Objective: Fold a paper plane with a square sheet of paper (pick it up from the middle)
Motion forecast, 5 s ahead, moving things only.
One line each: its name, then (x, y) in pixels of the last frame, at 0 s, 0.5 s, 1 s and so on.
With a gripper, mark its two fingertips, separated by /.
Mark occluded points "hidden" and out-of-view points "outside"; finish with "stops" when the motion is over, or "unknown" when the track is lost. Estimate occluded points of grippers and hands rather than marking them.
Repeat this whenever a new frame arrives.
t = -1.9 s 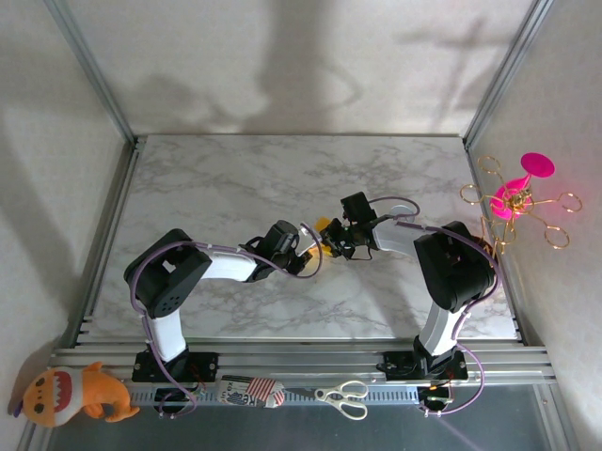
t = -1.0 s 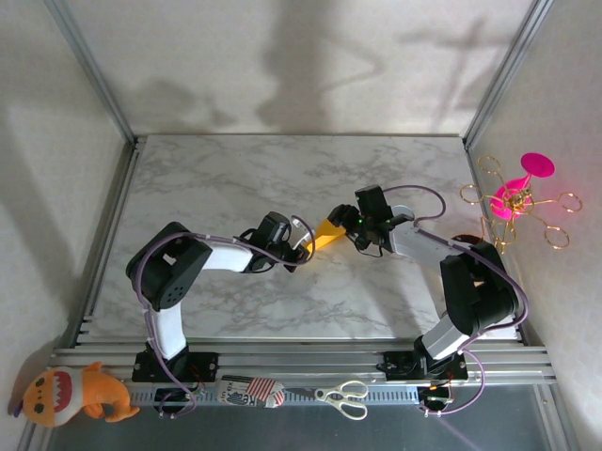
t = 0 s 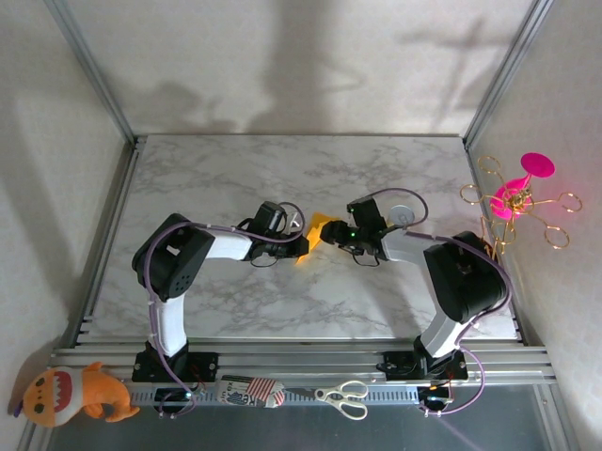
robot's left gripper: (309, 249)/(309, 249) (310, 248)/(310, 248) (309, 248)/(311, 248) (308, 250)/(311, 249) (304, 253)/(307, 253) (304, 254)/(305, 253) (300, 255)/(304, 254) (297, 243)/(301, 241) (308, 247)/(310, 247) (309, 250)/(311, 249) (309, 252)/(310, 252)

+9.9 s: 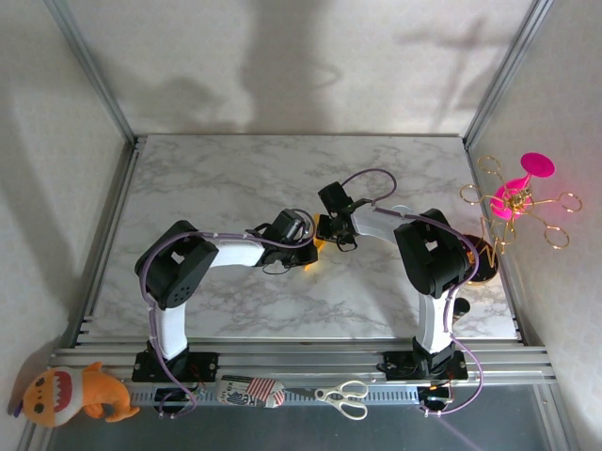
orange paper plane: (319, 238) (318, 237) (317, 237) (313, 235) (308, 233) stops
robot's left gripper: (315, 257)/(316, 257) (315, 258)/(315, 258) (315, 258)/(316, 258) (315, 258)/(316, 258) (313, 250)/(316, 250) (297, 243)/(299, 242) (299, 249)/(300, 249) stops
robot's right gripper: (322, 238)/(332, 240) (319, 229)/(329, 233) (319, 227)/(322, 228) (318, 238)/(320, 239) (317, 238)/(319, 239) (304, 236)/(306, 237) (304, 235)/(306, 236) (304, 234)/(306, 235) (306, 240)/(308, 241) (306, 240)/(308, 240) (304, 236)/(306, 237)

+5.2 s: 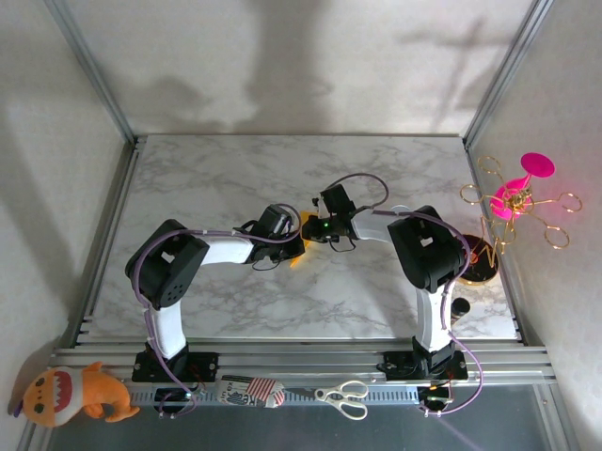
robot's right gripper: (304, 235)/(306, 236) (311, 216)/(313, 216) (312, 215)/(314, 215) (314, 218)/(316, 219) (335, 199)/(337, 200) (309, 217)/(311, 218) (304, 234)/(305, 234) stops

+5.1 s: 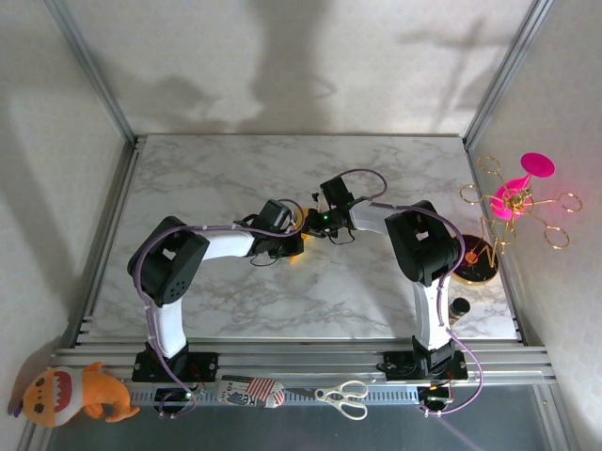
orange paper plane: (302, 229) (303, 228) (305, 226) (303, 227) (293, 223) (281, 217) (269, 217) (266, 229) (268, 231) stops
robot's left gripper: (302, 249)/(302, 249) (294, 266)/(294, 266) (270, 235)/(280, 232) (205, 222)/(234, 208) (197, 225)/(225, 210) (197, 225)/(224, 209) (201, 241)/(221, 221) (237, 247)/(246, 235) (250, 239)/(257, 231) (254, 231)/(257, 227) (256, 230)/(256, 230)
robot's right gripper: (303, 233)/(304, 233) (303, 233)/(304, 233) (300, 222)/(309, 224) (293, 215)/(310, 216) (301, 223)/(313, 223) (309, 222)/(309, 222) (273, 212)/(274, 212) (272, 227)/(273, 227) (276, 226)/(277, 226) stops

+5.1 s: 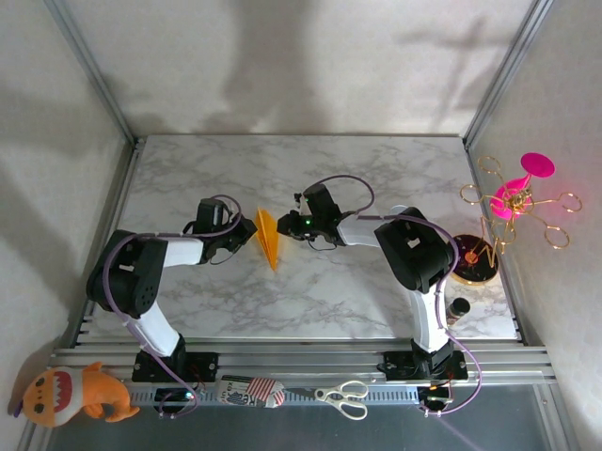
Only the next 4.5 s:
orange paper plane: (268, 236) (272, 235) (275, 234) (278, 233) (279, 235) (280, 236) (282, 237) stops
robot's left gripper: (257, 229)/(257, 229) (257, 232)/(257, 232) (259, 230)/(259, 230) (258, 231)/(258, 231) (254, 238)/(254, 238) (253, 232)/(258, 227) (266, 240)/(273, 235) (272, 243)/(277, 239) (279, 249)/(286, 245) (281, 254)/(289, 251)
robot's right gripper: (277, 229)/(280, 230) (276, 229)/(280, 230) (291, 230)/(291, 230) stops

